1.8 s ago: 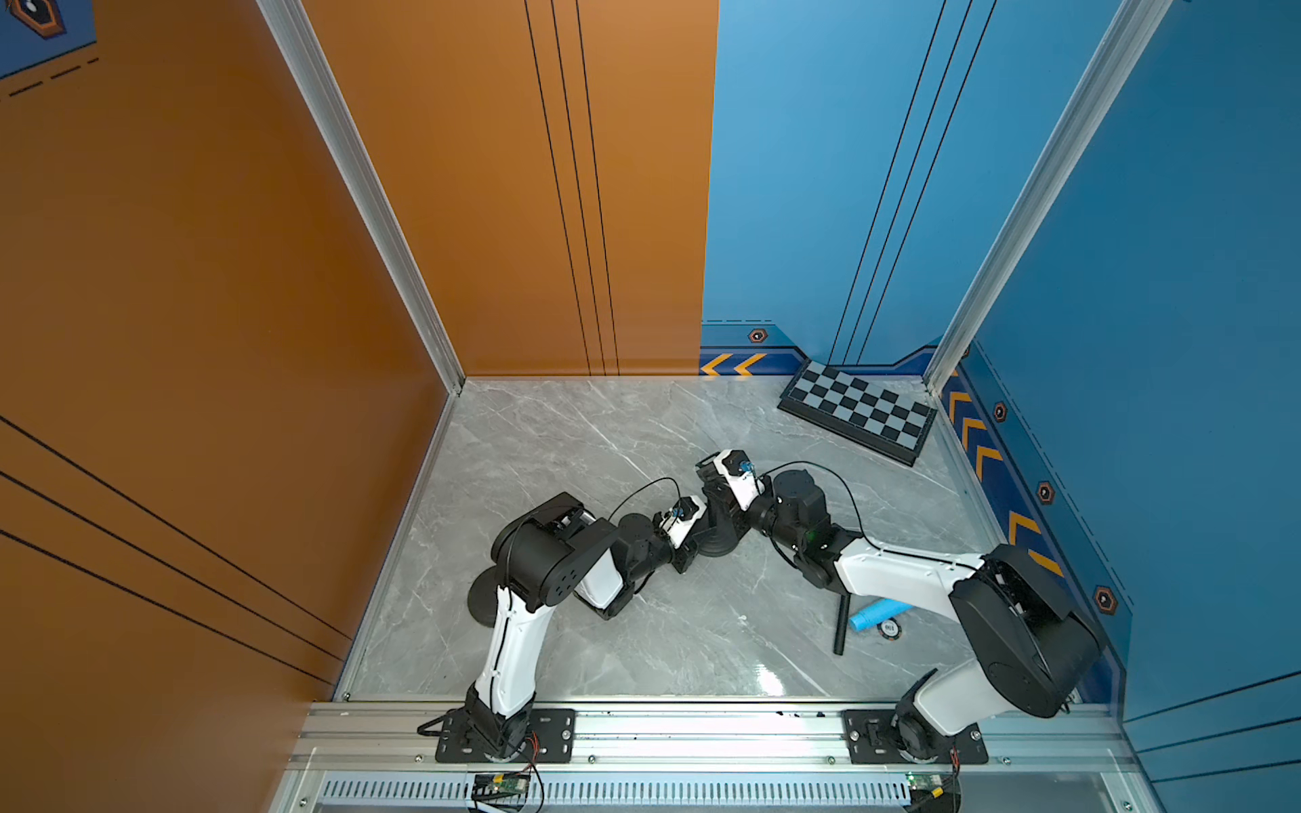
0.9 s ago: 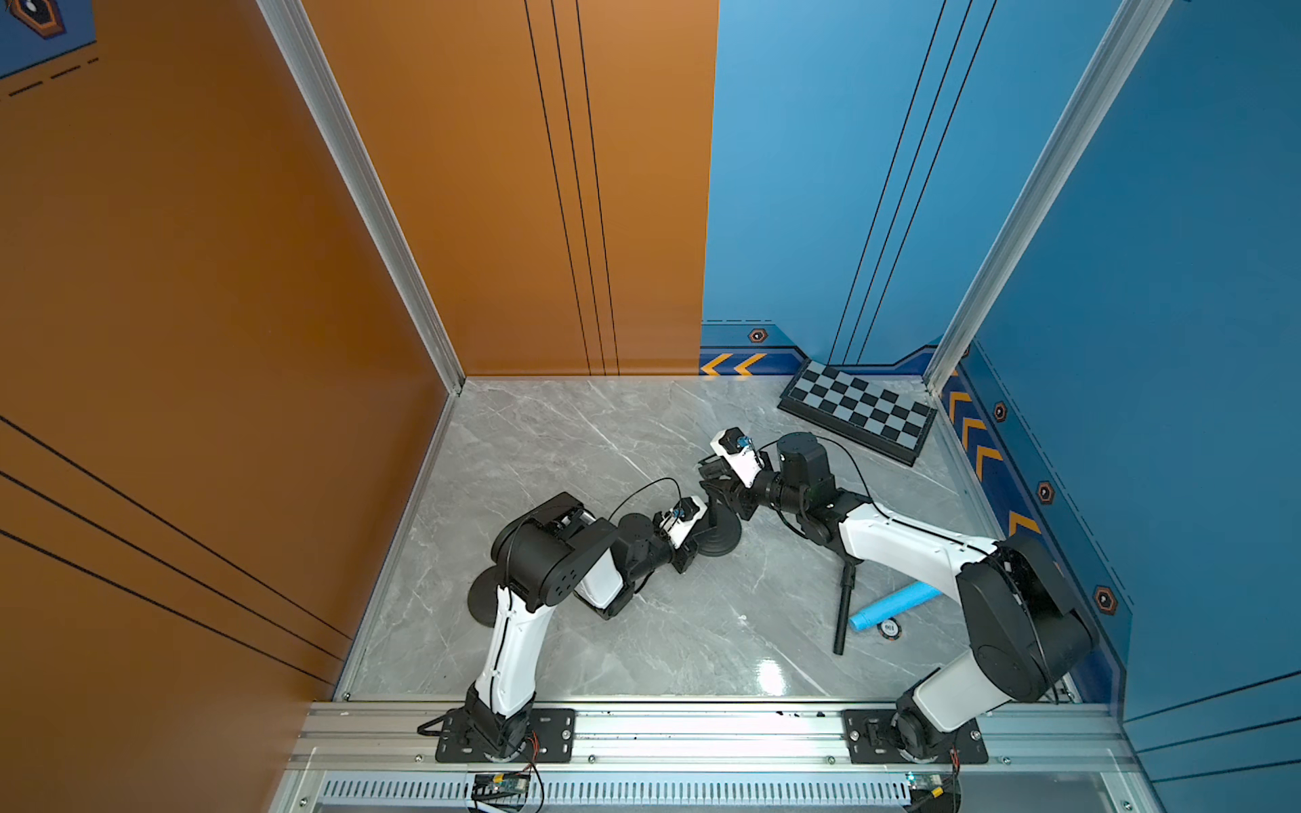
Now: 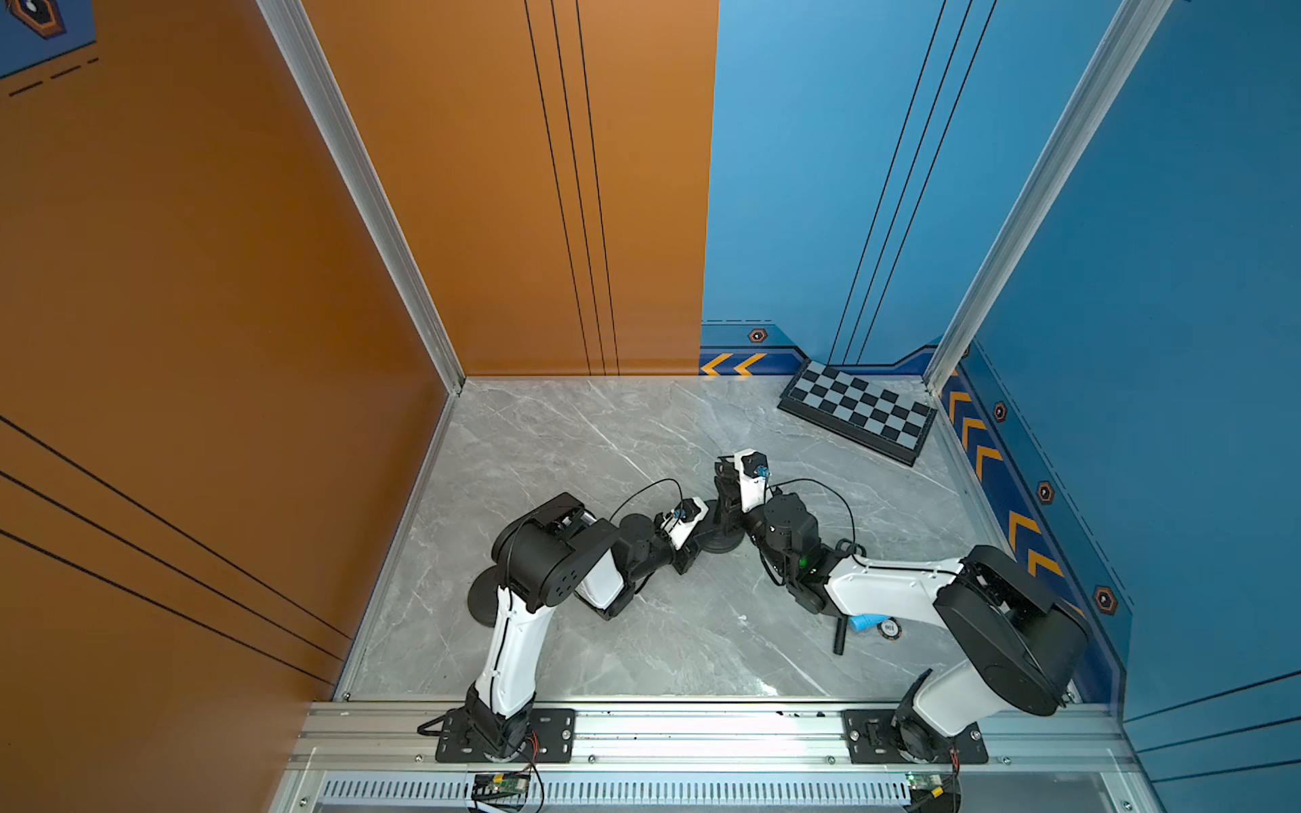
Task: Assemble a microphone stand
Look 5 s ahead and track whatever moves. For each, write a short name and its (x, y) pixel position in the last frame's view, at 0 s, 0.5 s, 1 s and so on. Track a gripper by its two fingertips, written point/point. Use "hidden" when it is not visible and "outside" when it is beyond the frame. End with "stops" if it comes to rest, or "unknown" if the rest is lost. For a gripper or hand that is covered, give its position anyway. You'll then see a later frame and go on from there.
robot's right gripper: (718, 479)/(728, 475) (713, 497)/(731, 481) (716, 480)/(722, 473) (715, 481)/(725, 477) (708, 499)/(735, 485) (708, 480)/(725, 466) (715, 480)/(726, 476) (706, 486)/(727, 482) (716, 511)/(731, 489) (723, 502)/(733, 477) (717, 486)/(722, 477)

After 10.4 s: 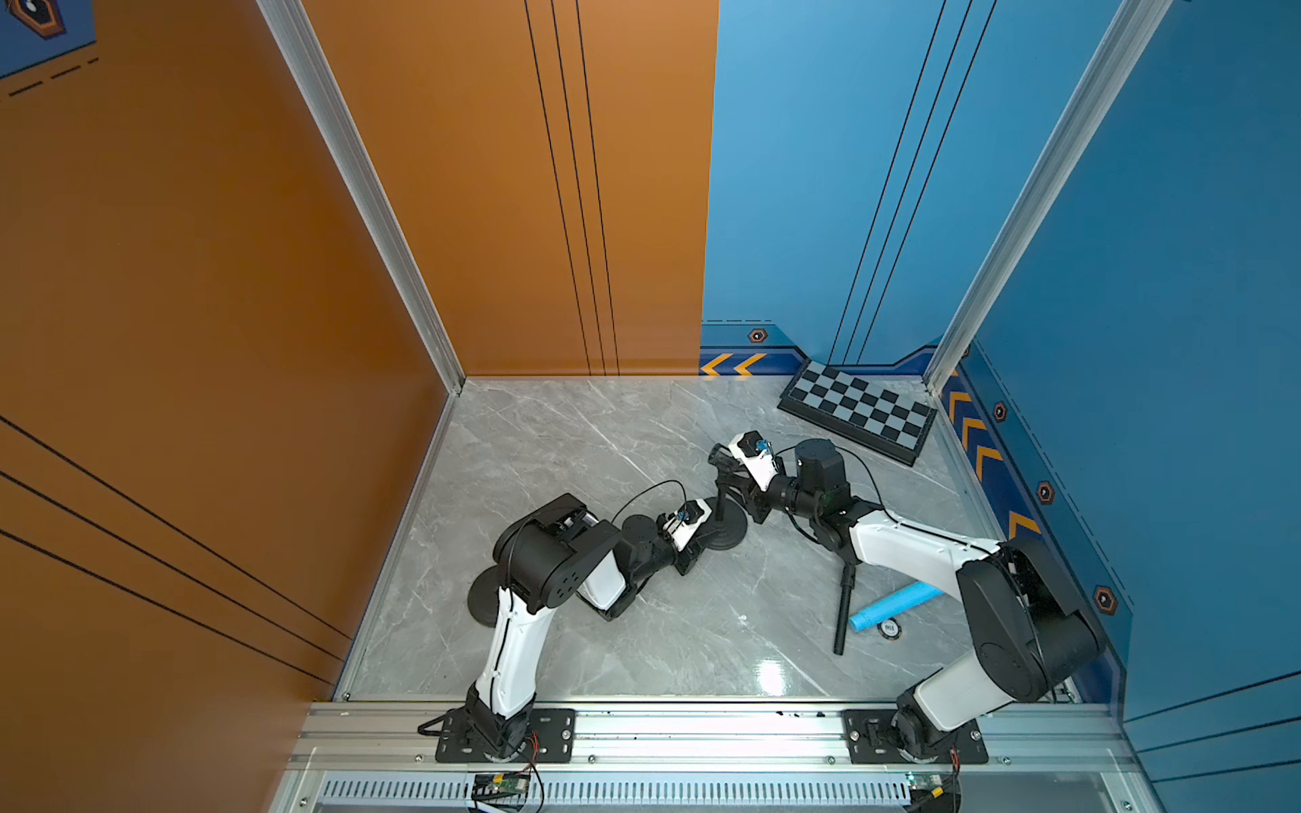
black round stand base: (722, 524) (725, 520) (730, 520) (703, 536) stops
black pole with microphone clip: (722, 482) (729, 480) (735, 479) (700, 496) (695, 498) stops
robot's right gripper: (718, 481)/(725, 473) (729, 482)/(739, 478) (737, 475)/(747, 472) (690, 500)/(698, 493) (689, 502)/(698, 493) (695, 513)/(708, 491) (692, 501)/(700, 488) (688, 502)/(698, 495) stops

